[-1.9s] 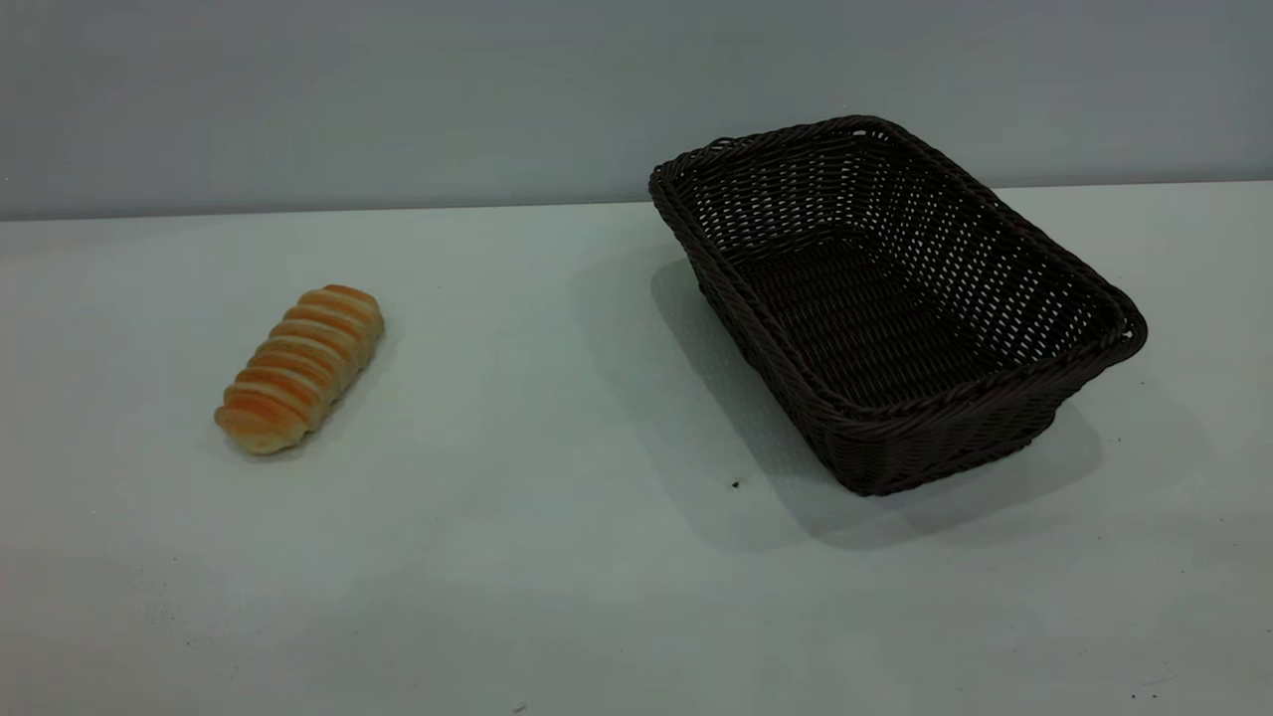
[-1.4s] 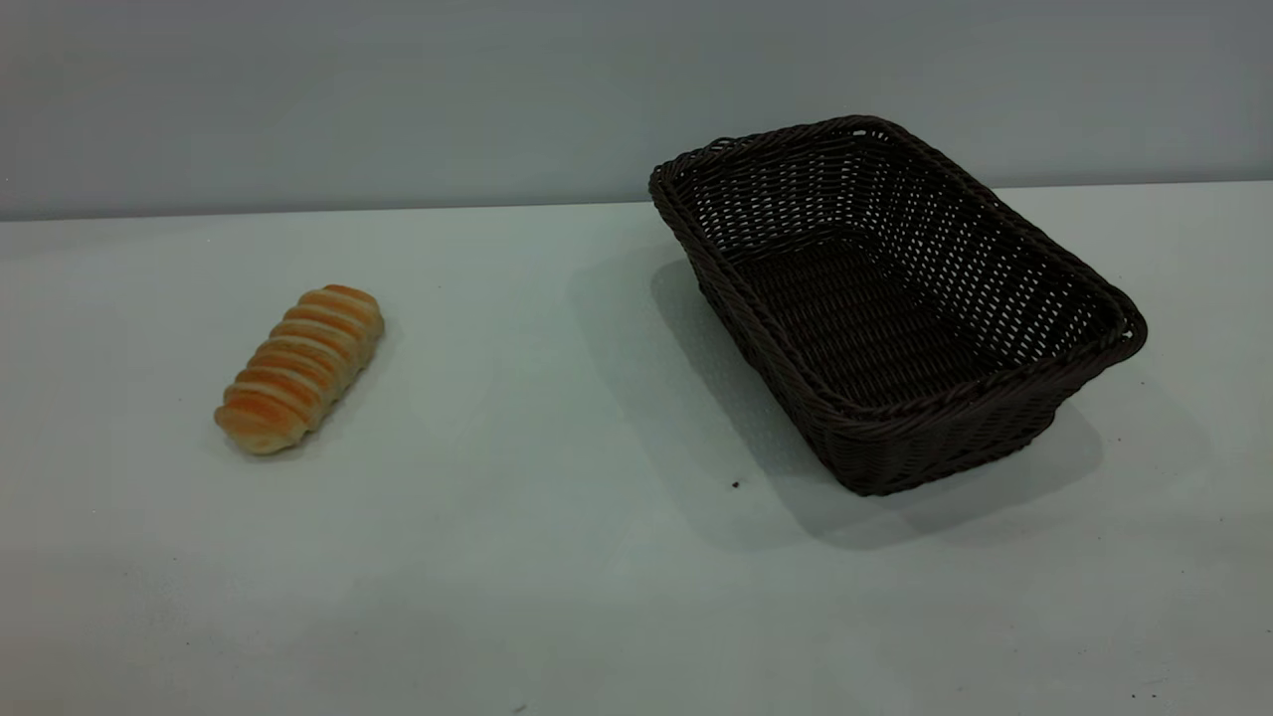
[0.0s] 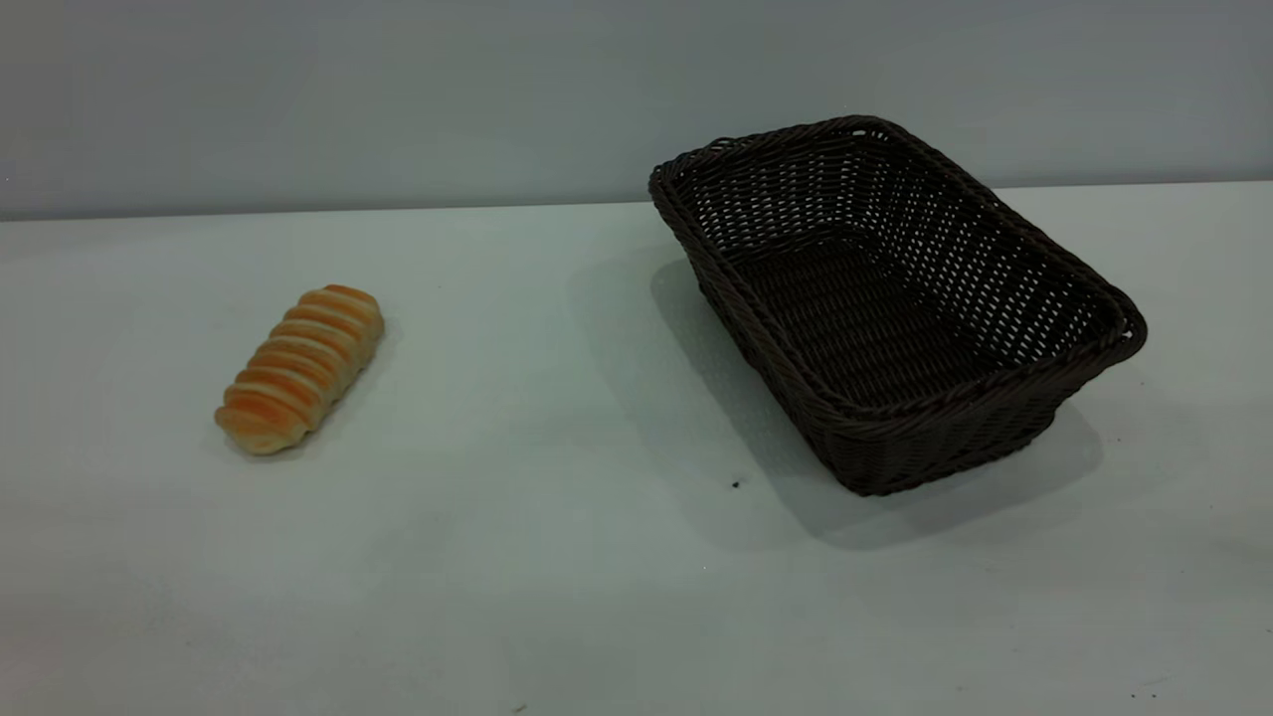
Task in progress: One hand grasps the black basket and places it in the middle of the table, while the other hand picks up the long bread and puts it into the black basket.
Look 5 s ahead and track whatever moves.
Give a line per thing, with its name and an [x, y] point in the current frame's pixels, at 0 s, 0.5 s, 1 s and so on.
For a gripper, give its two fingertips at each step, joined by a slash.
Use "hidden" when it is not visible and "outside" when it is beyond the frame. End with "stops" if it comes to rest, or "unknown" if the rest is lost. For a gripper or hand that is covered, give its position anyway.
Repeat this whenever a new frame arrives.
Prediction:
black wicker basket: [891, 304] [891, 304] [891, 304] [891, 304] [884, 301] [827, 301] [722, 329] [650, 428] [639, 442] stops
robot's right gripper: outside outside [1088, 373]/[1167, 394] [1013, 368]/[1082, 407] [1021, 360]/[1071, 406] [965, 376]/[993, 404] [918, 366]/[955, 382] [849, 433]/[884, 439] [833, 415]/[868, 420] [888, 304]/[957, 336] [1164, 234]/[1251, 243]

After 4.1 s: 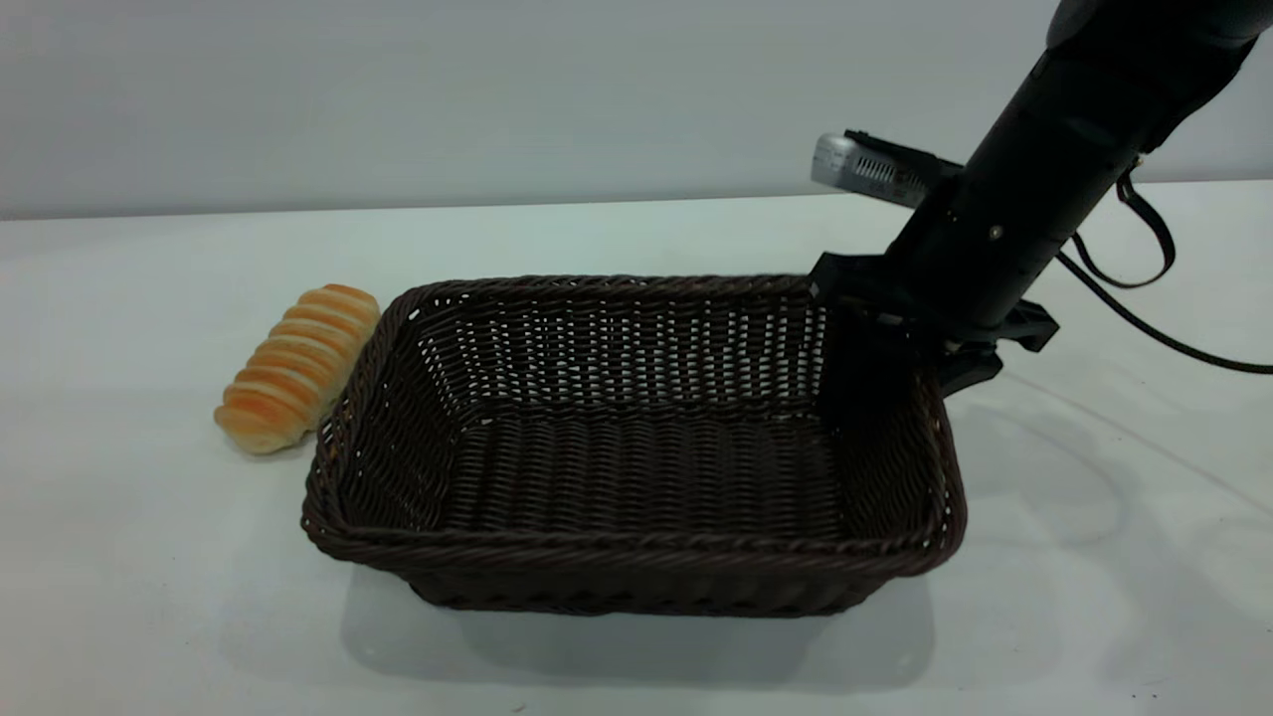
long ridged bread: [300, 368] [300, 368] [300, 368] [300, 368] [300, 368] [300, 368] [369, 345] [455, 317] [541, 288] [579, 406] [579, 406]
robot's left gripper: outside outside outside outside [71, 296]/[158, 306] [227, 291]/[289, 315] [265, 374]/[310, 396] [279, 162]/[289, 165] [519, 293]/[528, 298] [483, 325]/[546, 366] outside
robot's right gripper: [829, 408]/[876, 416] [934, 265]/[1001, 303] [1207, 211]/outside [1228, 202]/outside outside outside outside outside outside outside outside

